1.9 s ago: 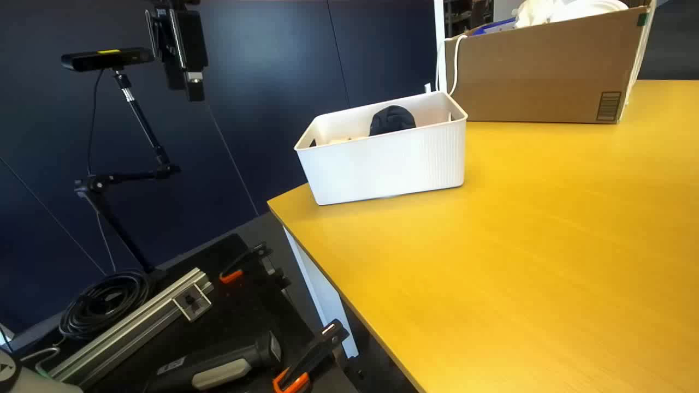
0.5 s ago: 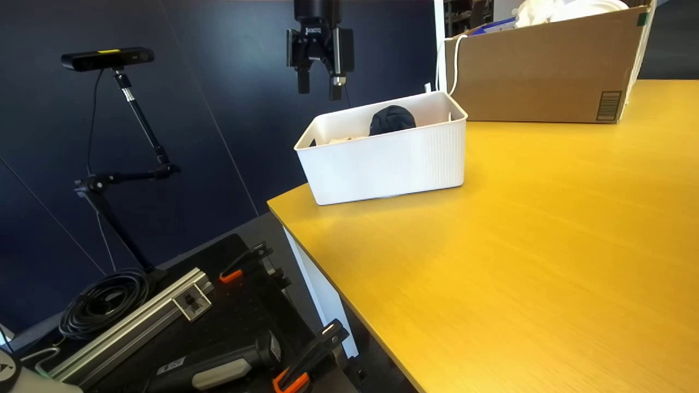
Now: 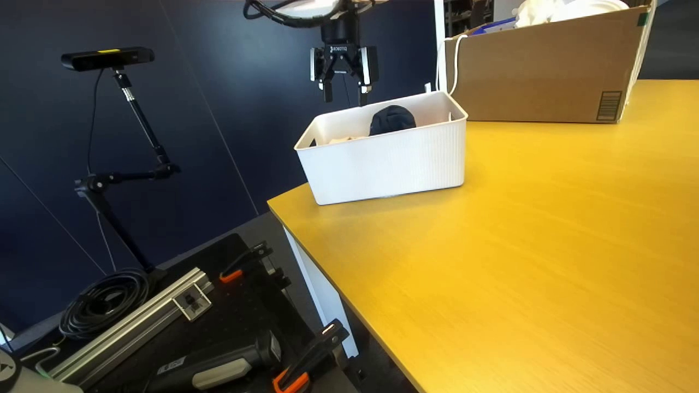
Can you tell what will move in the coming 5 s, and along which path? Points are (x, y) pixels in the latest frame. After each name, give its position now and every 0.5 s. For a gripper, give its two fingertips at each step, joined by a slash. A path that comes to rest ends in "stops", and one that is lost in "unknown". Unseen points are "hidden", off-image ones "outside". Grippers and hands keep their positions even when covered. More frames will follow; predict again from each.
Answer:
dark navy garment: (393, 127) (393, 127) (393, 127) (393, 127) (393, 127) (393, 127) (391, 127) (390, 128) (393, 128) (403, 124) (407, 111)
peach printed shirt: (347, 141) (347, 141) (347, 141) (347, 141) (347, 141) (347, 141) hidden hidden hidden (360, 128) (363, 103)
gripper: (362, 105)/(330, 102) (387, 119)/(355, 118) (392, 113)/(359, 113) (357, 101)/(328, 102) (347, 133)/(320, 132) (359, 149)/(334, 147) (365, 161)/(340, 158) (363, 161)/(351, 160) (365, 158)/(361, 157) (378, 129)/(374, 129) (387, 74)/(383, 75)

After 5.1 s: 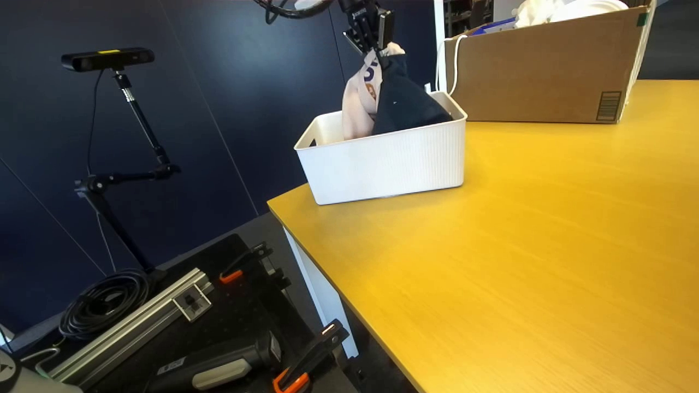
white plastic basket: (384, 152) (384, 152) (383, 152) (382, 153) (384, 159) (393, 163) stops
dark navy garment: (407, 109) (404, 85) (419, 75) (434, 71) (437, 120) (536, 183) (522, 224) (522, 290) (546, 271) (550, 242) (524, 273)
peach printed shirt: (364, 99) (355, 76) (353, 71) (348, 72) (315, 133) (382, 200) (458, 178) (556, 221) (587, 156) (566, 141) (582, 203)
gripper: (387, 67)/(383, 68) (387, 8)/(382, 12) outside outside outside outside outside outside outside outside (666, 12)/(642, 10)

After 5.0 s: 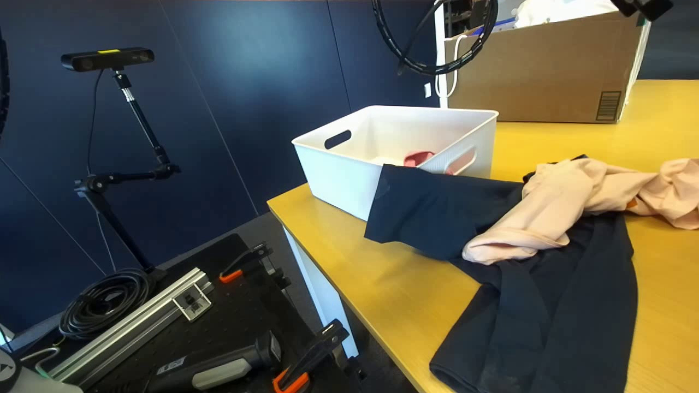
small red item: (418, 162) (418, 162) (418, 162) (418, 162) (418, 162) (418, 162) (424, 158) (428, 156) stops
gripper: (666, 12)/(642, 10) outside outside/(430, 1) (371, 89)/(360, 75) (314, 119)/(318, 103) (292, 149)/(306, 131) (327, 178)/(344, 159) (346, 150)/(359, 131) (349, 157)/(361, 138) (370, 184)/(380, 165) (382, 176)/(385, 166)

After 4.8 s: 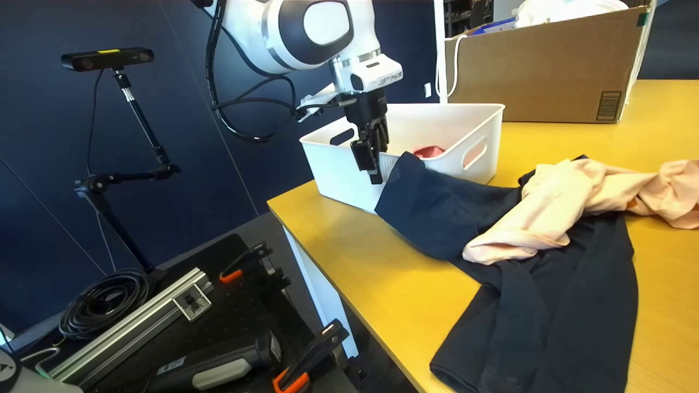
white plastic basket: (401, 156) (397, 153) (365, 164) (380, 160) (377, 162) (372, 163) stops
dark navy garment: (528, 273) (533, 271) (535, 271) (541, 269) (531, 265) (517, 261) (511, 260) stops
small red item: (429, 155) (430, 146) hidden hidden hidden (374, 147) stops
gripper: (378, 183)/(384, 169) (386, 169)/(387, 166) (392, 170)/(392, 169) (420, 156)/(419, 155) (433, 138)/(431, 137) (426, 149)/(425, 149) (436, 137)/(418, 133) (429, 109)/(397, 102) (407, 142)/(376, 130) (394, 189)/(367, 168) (402, 196)/(374, 175)

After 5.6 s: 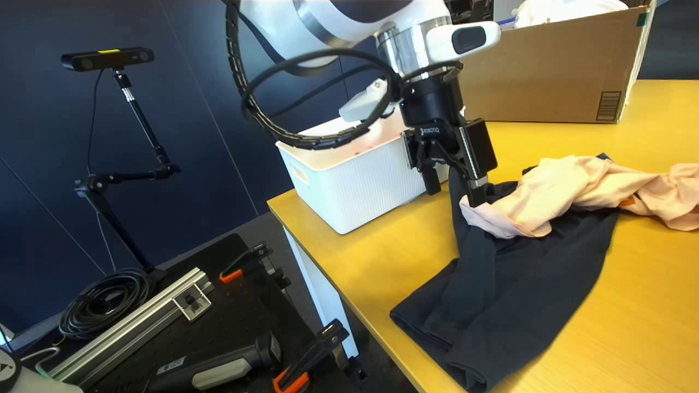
peach printed shirt: (580, 195) (580, 195) (580, 195) (580, 195) (580, 195) (580, 195) (581, 195) (583, 195) (591, 194) stops
gripper: (478, 204)/(437, 194) (527, 224)/(481, 211) (535, 204)/(488, 194) (509, 186)/(468, 181) (509, 214)/(468, 204) (502, 209)/(464, 200) (492, 221)/(467, 212) (491, 220)/(486, 218) (518, 209)/(514, 208) (539, 210)/(515, 202) (542, 220)/(498, 202)

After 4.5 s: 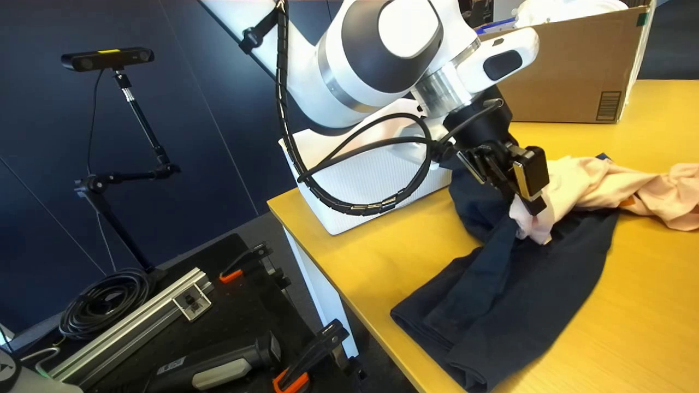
peach printed shirt: (596, 194) (595, 196) (594, 196) (594, 202) (594, 204) (593, 205) (593, 206) (593, 206) (593, 207) (595, 207) (616, 218)
gripper: (538, 210)/(517, 203) (542, 219)/(499, 202) (534, 236)/(493, 216) (528, 238)/(512, 229) (525, 243)/(518, 239) (562, 264)/(530, 241) (584, 270)/(537, 240) (590, 295)/(546, 260) (588, 289)/(564, 268) (580, 280)/(578, 278) outside

